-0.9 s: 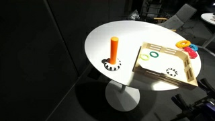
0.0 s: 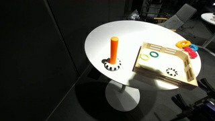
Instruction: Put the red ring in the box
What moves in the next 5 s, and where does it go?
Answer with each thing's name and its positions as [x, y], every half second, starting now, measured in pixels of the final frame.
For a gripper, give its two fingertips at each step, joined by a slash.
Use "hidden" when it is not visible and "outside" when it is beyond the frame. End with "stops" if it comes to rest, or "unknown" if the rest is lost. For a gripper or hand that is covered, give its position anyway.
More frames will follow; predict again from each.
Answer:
gripper: outside outside outside outside outside outside outside outside/[210, 30] outside/[199, 38] [208, 49]/[191, 46] [200, 51]/[184, 49]

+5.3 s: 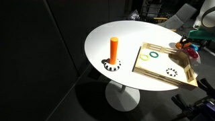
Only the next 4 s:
red ring: [191, 52] [192, 53] [190, 48] [187, 42] [181, 41] [173, 53] [169, 57] stops
gripper: [198, 50]/[182, 48] [194, 52]/[185, 50] [192, 48]/[187, 48] [188, 40]/[183, 39] [179, 39]/[174, 38] [178, 43]/[170, 42] [189, 42]/[171, 42] [194, 36]/[175, 37] [211, 25]/[191, 28]

